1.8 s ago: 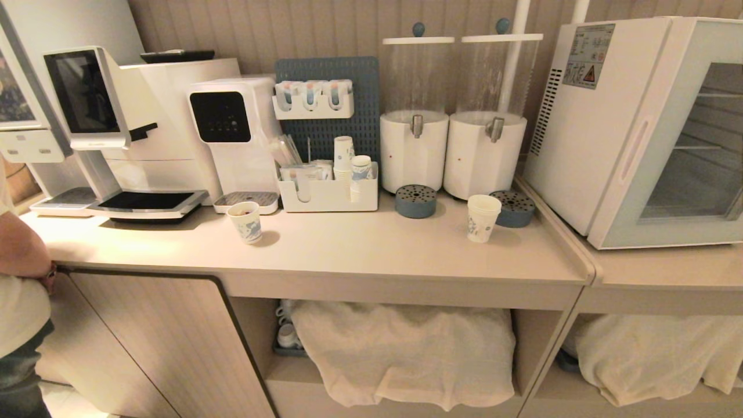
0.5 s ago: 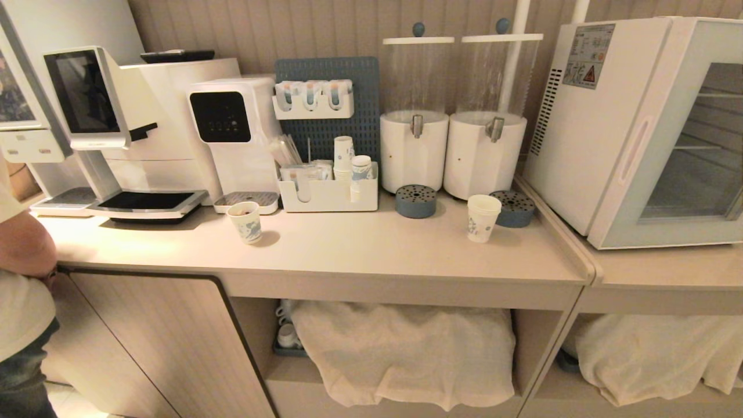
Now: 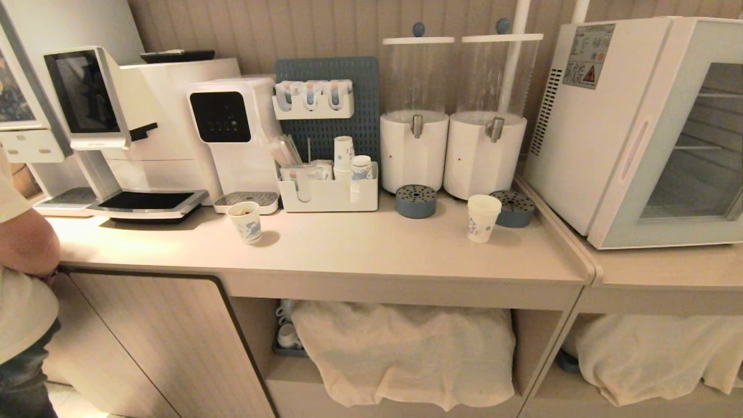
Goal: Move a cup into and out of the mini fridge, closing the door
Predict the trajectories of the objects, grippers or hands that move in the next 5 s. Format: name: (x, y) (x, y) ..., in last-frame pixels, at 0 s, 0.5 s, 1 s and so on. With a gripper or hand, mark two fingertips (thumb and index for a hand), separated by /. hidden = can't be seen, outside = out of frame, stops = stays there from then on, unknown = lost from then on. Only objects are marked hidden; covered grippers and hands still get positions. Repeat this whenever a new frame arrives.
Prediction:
mini fridge glass door: (709, 137) (709, 137) (709, 137) (709, 137) (691, 137) (668, 136) (634, 135) (593, 135) (544, 133) (492, 132) (445, 132)
white paper cup with blue print: (482, 218) (482, 218) (482, 218) (482, 218) (463, 219) (439, 220) (403, 221) (362, 222) (322, 223) (282, 224) (248, 224)
human hand: (56, 274)/(52, 289) (57, 274)/(52, 289) (55, 274)/(51, 289) (55, 274)/(51, 289) (39, 272)/(36, 289) (19, 269)/(17, 288) outside outside outside outside outside

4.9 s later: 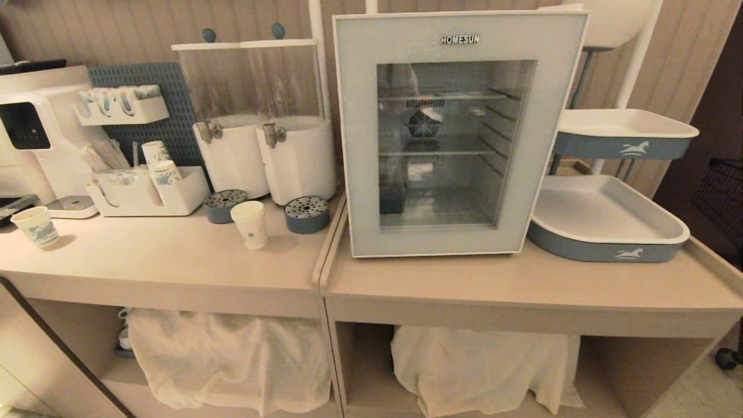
mini fridge glass door: (448, 132) (421, 132) (406, 134) (410, 138) (413, 142) stops
white paper cup with blue print: (251, 224) (230, 225) (215, 228) (208, 236) (202, 243) stops
robot's left gripper: outside outside outside outside outside outside outside (138, 165)/(139, 166) (211, 215)/(208, 220) (256, 228)/(249, 249) (259, 202)/(251, 226)

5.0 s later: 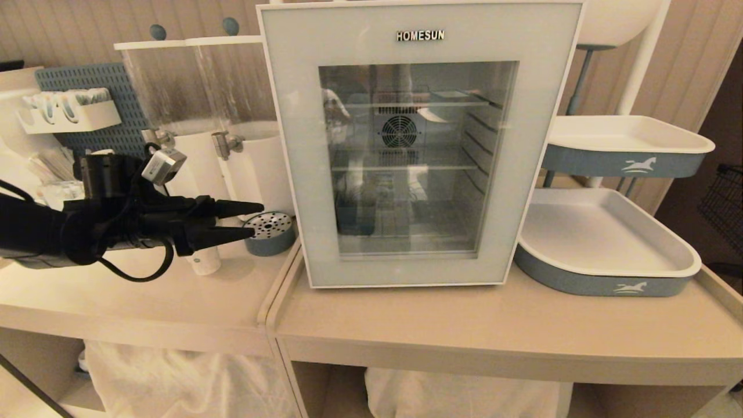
mini fridge glass door: (414, 144) (414, 144) (414, 144) (414, 144) (414, 147) (453, 186) (558, 214) (640, 213) stops
robot's left gripper: (259, 202)/(251, 226) (284, 190)/(275, 218) (294, 193)/(286, 222) (303, 199)/(295, 229) (303, 208)/(289, 244) (324, 234)/(280, 317) (252, 279)/outside (48, 248)/(102, 253) outside outside outside

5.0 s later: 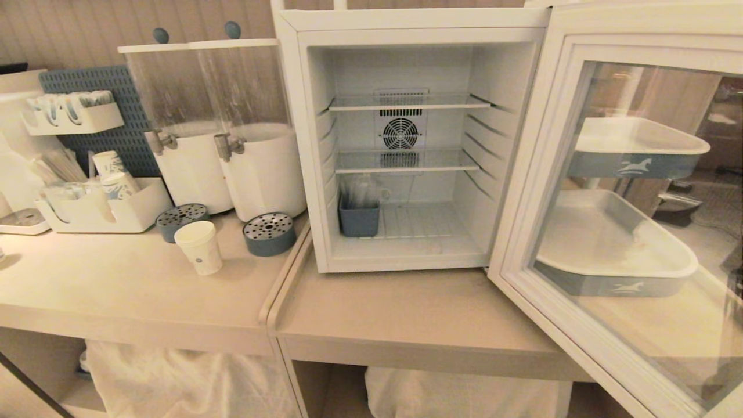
mini fridge glass door: (642, 208) (642, 208) (635, 201) (625, 190) (615, 179) (639, 174) (668, 171) (692, 168) (711, 167) (730, 166) (740, 176)
white paper cup with blue print: (199, 247) (199, 247) (205, 241) (214, 231) (223, 221) (255, 219) (291, 217) (325, 217) (362, 217) (398, 216) (436, 215)

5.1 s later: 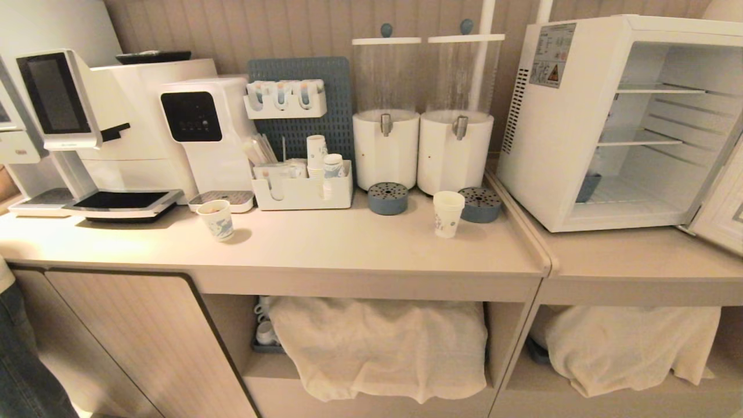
white paper cup with blue print: (447, 215) (466, 217) (482, 230) (487, 239) stops
robot's right gripper: outside outside outside outside outside (661, 274)/(662, 273) (565, 332)/(565, 331) (516, 318)/(516, 317) (530, 295)/(534, 290) (507, 291)/(521, 272) (494, 274)/(511, 251)

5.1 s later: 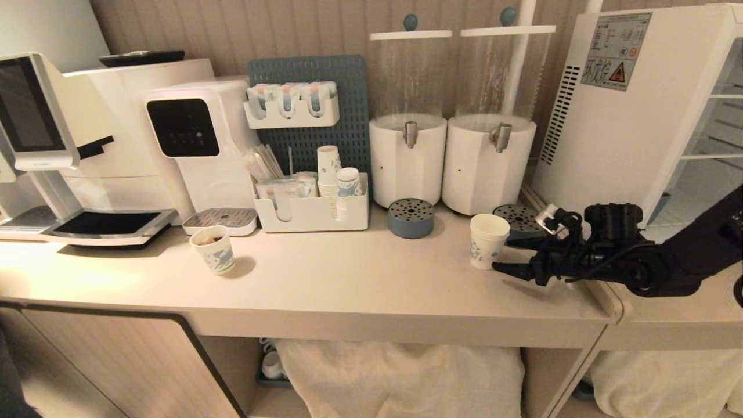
white paper cup with blue print: (488, 242) (488, 242) (491, 243) (541, 230) hidden hidden hidden hidden hidden hidden hidden
robot's right gripper: (491, 273)/(509, 250) (476, 266)/(494, 244) (471, 261)/(481, 248) (504, 259)/(513, 246) (724, 261)/(740, 237) outside outside outside outside stops

